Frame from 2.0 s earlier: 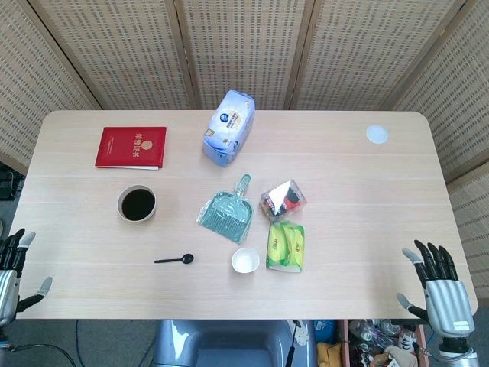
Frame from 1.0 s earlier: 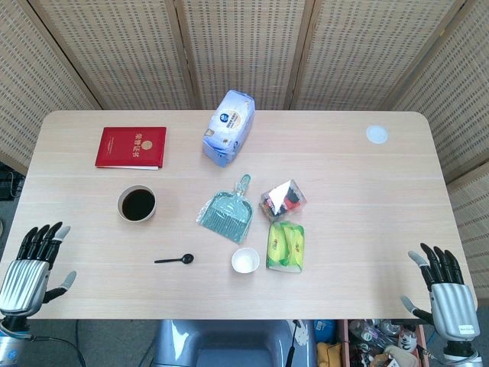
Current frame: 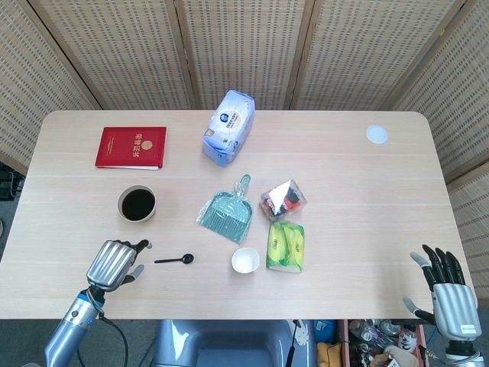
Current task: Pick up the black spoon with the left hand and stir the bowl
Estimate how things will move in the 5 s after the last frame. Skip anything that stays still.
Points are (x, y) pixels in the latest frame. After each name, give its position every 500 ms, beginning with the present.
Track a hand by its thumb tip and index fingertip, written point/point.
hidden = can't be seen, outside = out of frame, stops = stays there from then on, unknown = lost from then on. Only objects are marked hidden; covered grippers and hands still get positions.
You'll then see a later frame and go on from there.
black spoon: (175, 260) (175, 260) (175, 260) (175, 260) (175, 260) (175, 260) (174, 261) (169, 261) (161, 257) (150, 238) (130, 212)
left robot hand: (143, 266)/(151, 245) (151, 266)/(158, 248) (157, 264)/(163, 252) (159, 264)/(164, 254) (160, 264)/(164, 256) (161, 263)/(164, 256) (160, 263)/(162, 257) (156, 264)/(158, 258) (147, 257)/(149, 250) (134, 234)/(137, 228) (120, 207)/(123, 200)
right robot hand: (404, 298)/(411, 253) (406, 299)/(413, 255) (408, 300)/(416, 256) (411, 303)/(420, 257) (414, 303)/(423, 258) (416, 304)/(426, 259) (418, 304)/(427, 259) (418, 304)/(428, 259) (419, 304)/(428, 259) (416, 303)/(425, 259) (414, 302)/(424, 257)

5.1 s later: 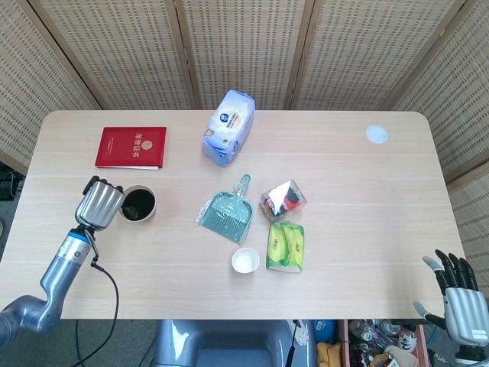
black spoon: (126, 206) (121, 200) (134, 206) (143, 198) (131, 200) (141, 204) (140, 199) (133, 201) stops
left robot hand: (117, 201)/(120, 195) (118, 196)/(121, 193) (133, 201)/(136, 196) (141, 193)/(144, 189) (130, 196)/(133, 191) (140, 200)/(143, 195) (139, 194)/(142, 189) (132, 196)/(136, 192) stops
right robot hand: (414, 302)/(423, 257) (417, 303)/(426, 258) (419, 303)/(429, 258) (423, 305)/(433, 260) stops

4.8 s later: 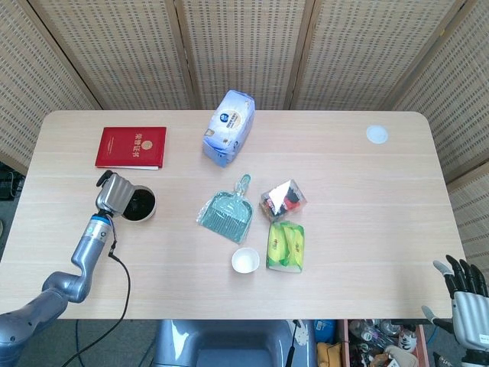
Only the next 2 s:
black spoon: (129, 200) (141, 201) (135, 196) stops
left robot hand: (128, 196)/(131, 191) (141, 196)/(144, 192) (134, 192)/(138, 187) stops

